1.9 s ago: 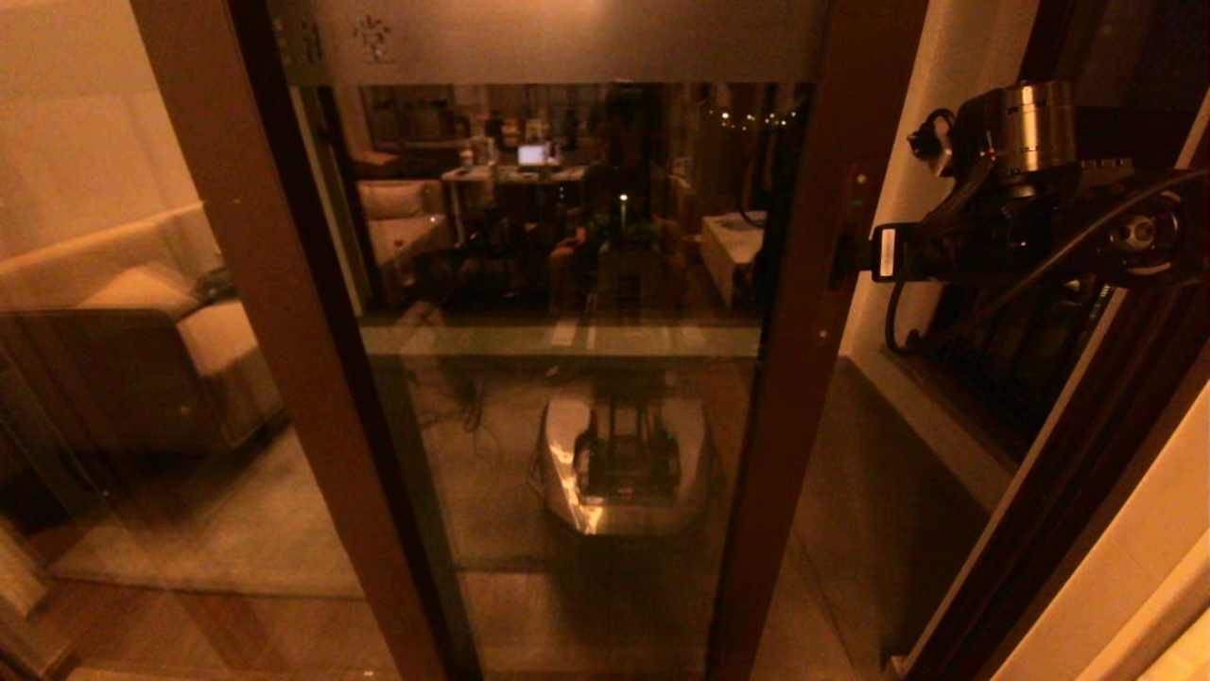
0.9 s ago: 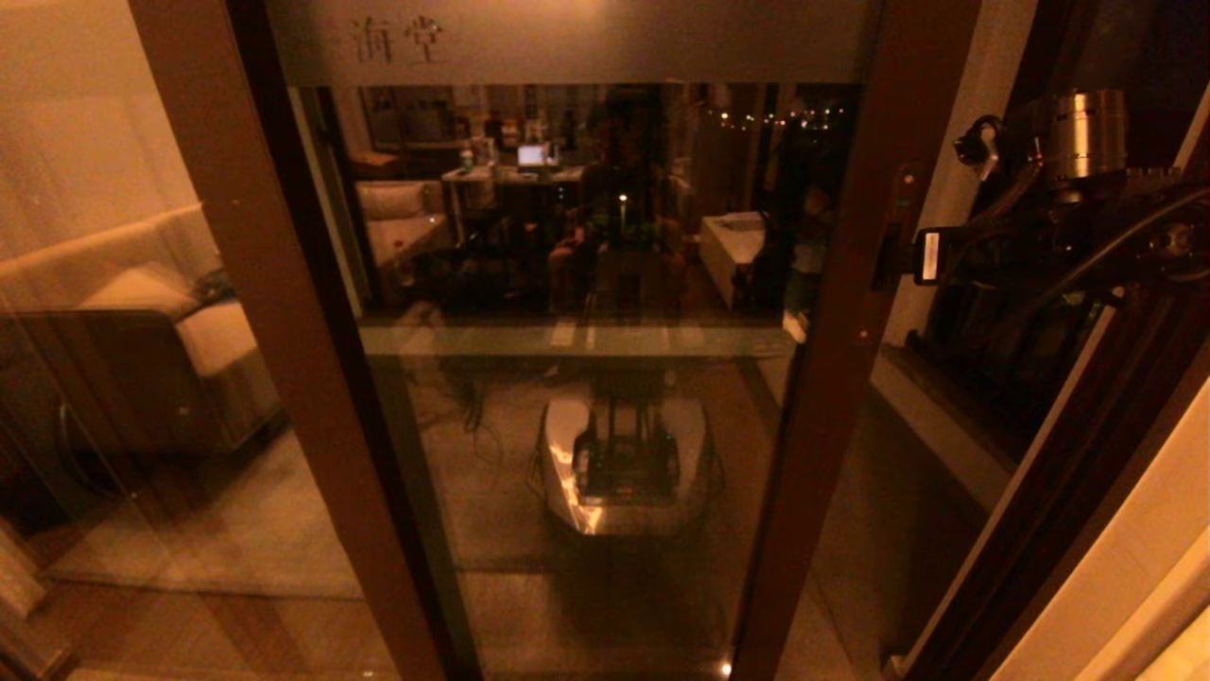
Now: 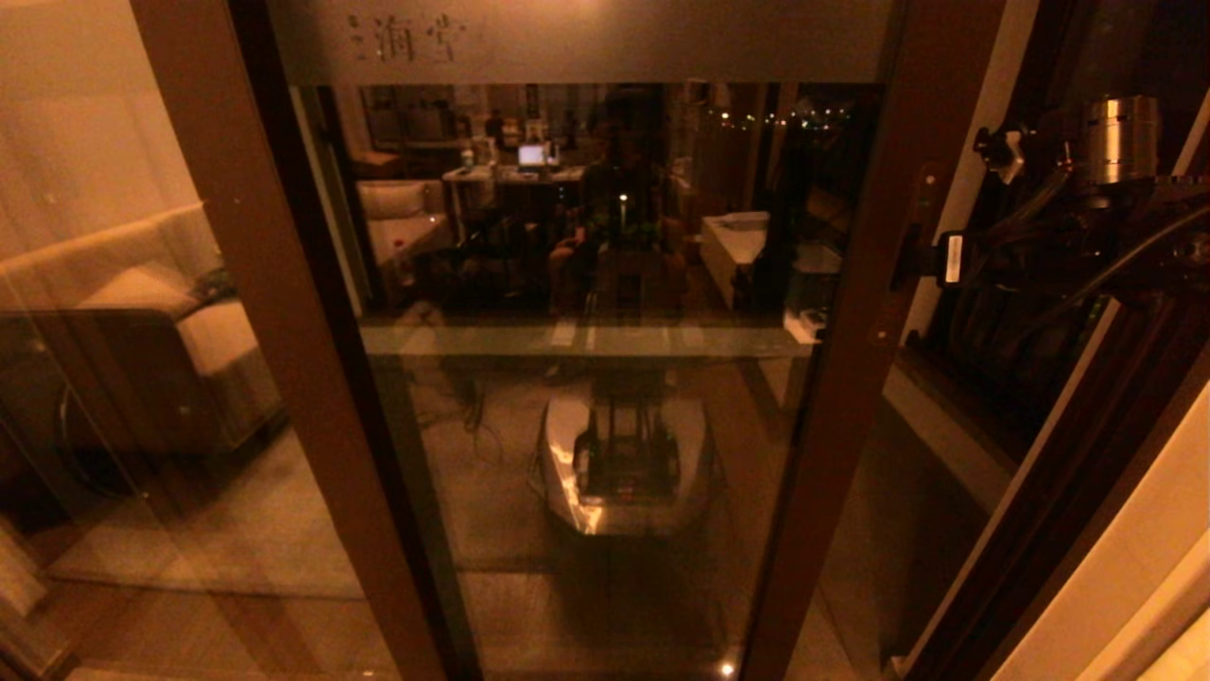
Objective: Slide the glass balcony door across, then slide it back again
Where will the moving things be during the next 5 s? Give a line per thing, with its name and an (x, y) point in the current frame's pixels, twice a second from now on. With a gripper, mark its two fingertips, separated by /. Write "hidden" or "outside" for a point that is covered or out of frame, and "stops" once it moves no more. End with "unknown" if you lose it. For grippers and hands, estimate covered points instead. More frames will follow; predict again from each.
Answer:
sliding glass door: (499, 312) (517, 312) (535, 312) (549, 312) (552, 312) (564, 312) (576, 312) (590, 312) (605, 312) (615, 312) (633, 312)
black robot gripper: (906, 253)/(906, 267) (929, 256)/(928, 269) (952, 258)/(950, 271) (969, 259)/(967, 272) (976, 260)/(974, 273) (990, 263)/(989, 276) (1005, 266)/(1003, 279) (1021, 269)/(1019, 283) (1039, 273)/(1037, 286) (1052, 275)/(1050, 288) (1071, 277)/(1069, 291)

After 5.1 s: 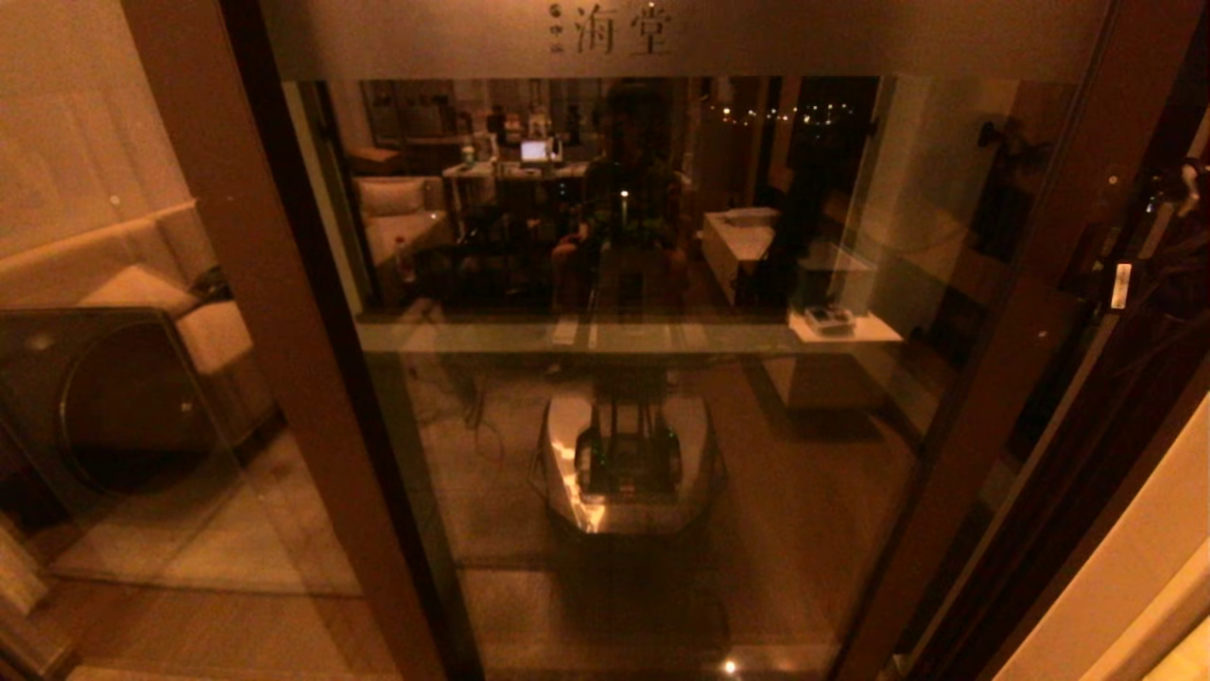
sliding glass door: (637, 312) (660, 312) (665, 312) (665, 312) (665, 312) (665, 312) (665, 312) (665, 312) (666, 313) (671, 314) (696, 313)
black robot gripper: (1076, 278)/(1074, 291) (1099, 280)/(1097, 293) (1102, 280)/(1100, 293) (1130, 257)/(1128, 271) (1157, 235)/(1155, 248) (1135, 229)/(1133, 242) (1097, 230)/(1095, 244) (1076, 236)/(1074, 249) (1063, 242)/(1062, 255) (1063, 244)/(1061, 257) (1088, 242)/(1086, 255)

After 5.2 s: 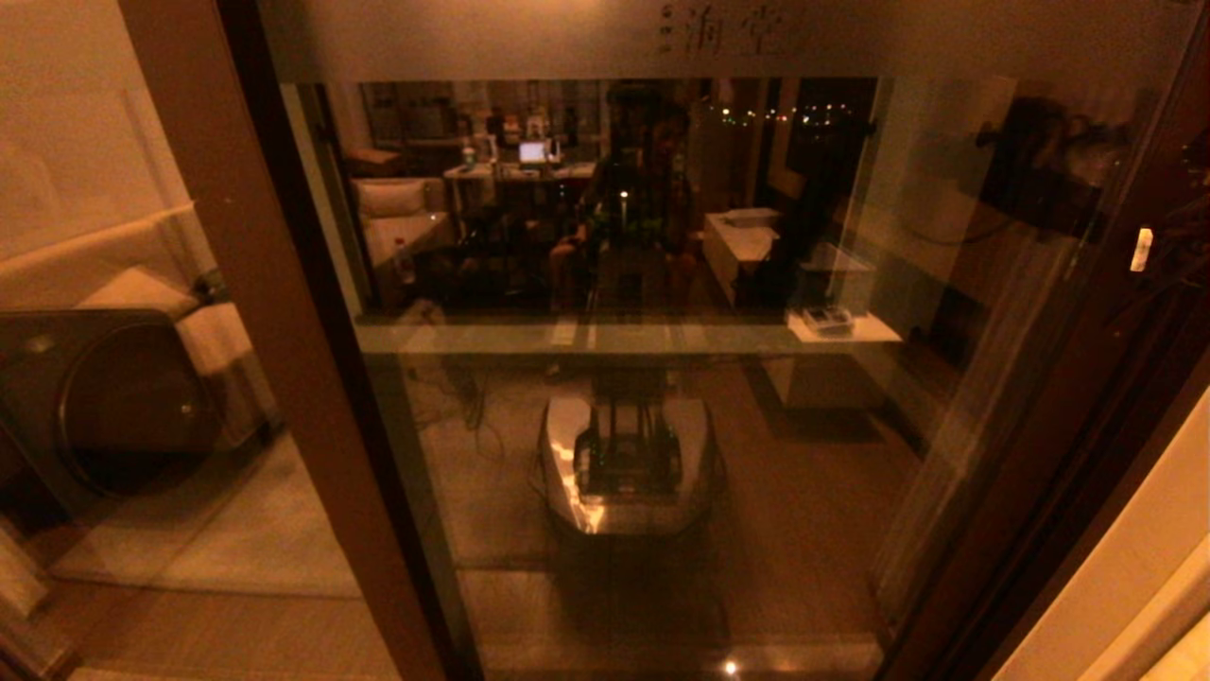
black robot gripper: (1102, 240)/(1100, 253) (1118, 240)/(1116, 253) (1130, 234)/(1128, 248) (1153, 225)/(1151, 238) outside (1167, 237)/(1165, 250) (1157, 239)/(1155, 252) (1147, 241)/(1145, 254) (1138, 242)/(1136, 255) stops

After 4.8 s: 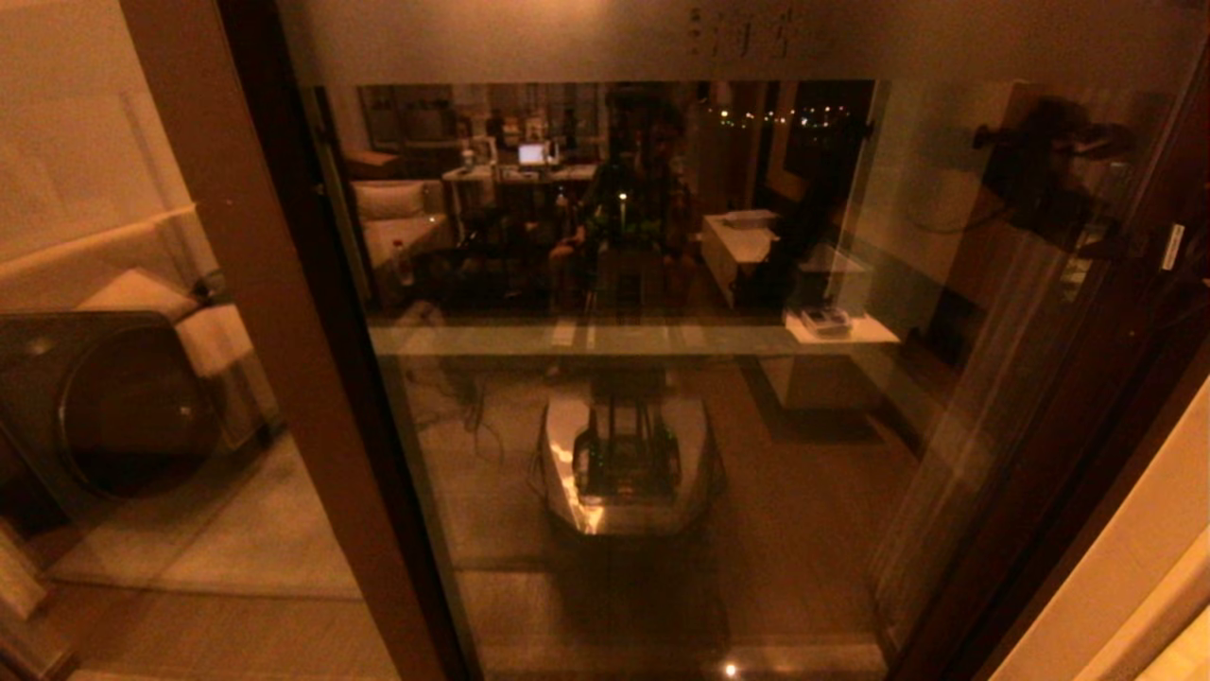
black robot gripper: (1134, 244)/(1132, 257) (1127, 249)/(1125, 262) (1117, 251)/(1115, 265) (1129, 250)/(1127, 263) (1135, 249)/(1133, 262) (1138, 248)/(1136, 261) (1130, 250)/(1128, 263) (1121, 252)/(1119, 265) stops

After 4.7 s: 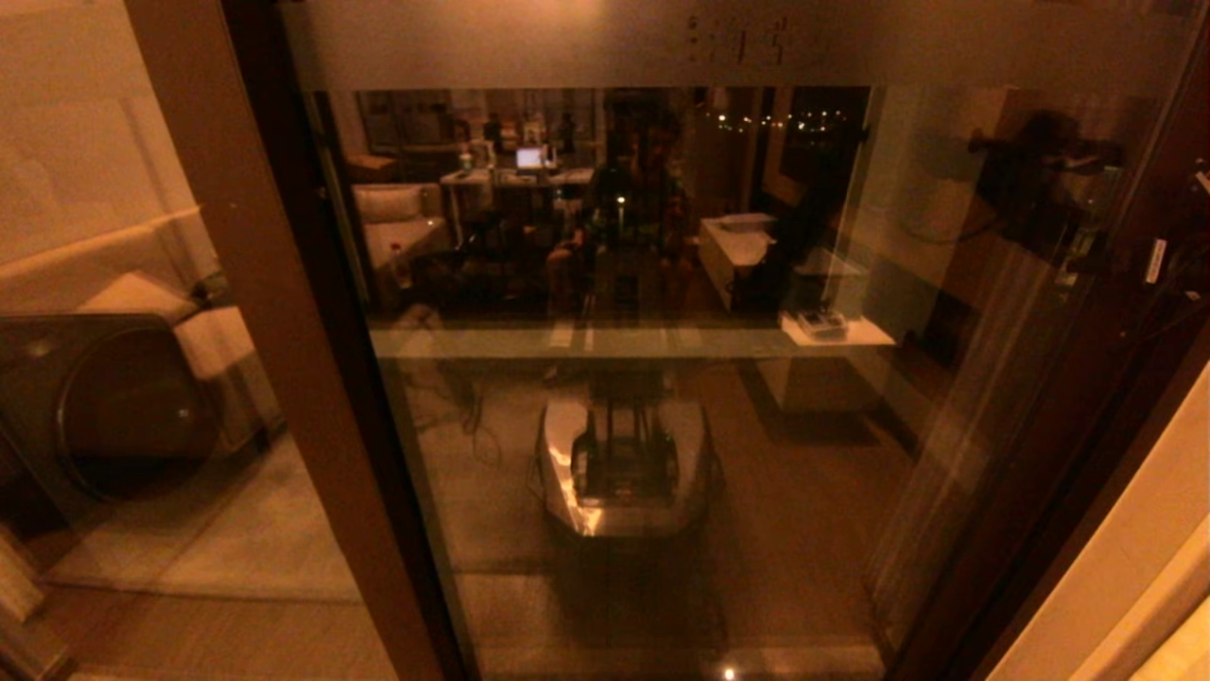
sliding glass door: (732, 312) (727, 312) (721, 312) (716, 312) (704, 312) (701, 312) (700, 312) (698, 312) (695, 312) (687, 312) (666, 312)
black robot gripper: (1115, 257)/(1114, 270) (1113, 258)/(1111, 271) (1110, 259)/(1108, 272) (1108, 259)/(1106, 272) (1103, 258)/(1102, 271) (1100, 256)/(1098, 269) (1098, 254)/(1096, 267) (1093, 253)/(1091, 267) (1087, 253)/(1086, 267) (1080, 253)/(1078, 267) (1064, 255)/(1062, 268)

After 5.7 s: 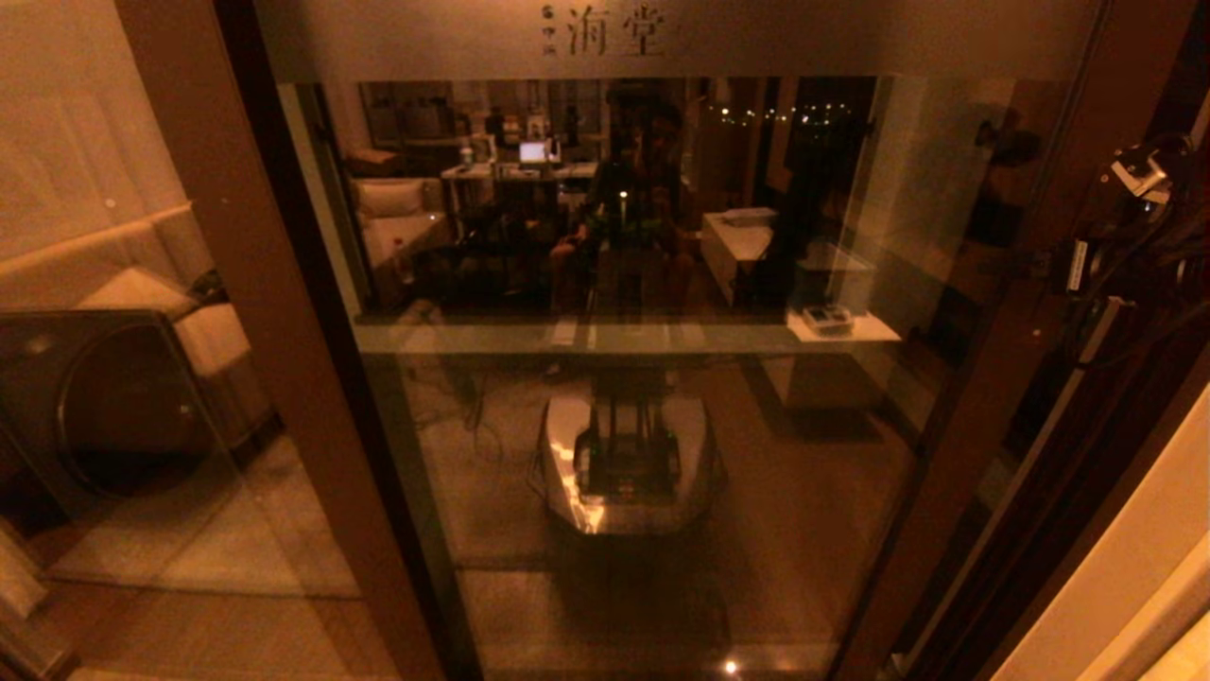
sliding glass door: (631, 312) (627, 312) (626, 312) (626, 312) (626, 312) (626, 312) (623, 312) (615, 312) (598, 312) (575, 312) (558, 312)
black robot gripper: (1036, 259)/(1034, 272) (1066, 256)/(1064, 270) outside outside outside (1102, 235)/(1100, 248) (1070, 239)/(1068, 253) (1059, 238)/(1057, 252) (1038, 241)/(1036, 254) (1008, 247)/(1006, 261) (985, 253)/(983, 267)

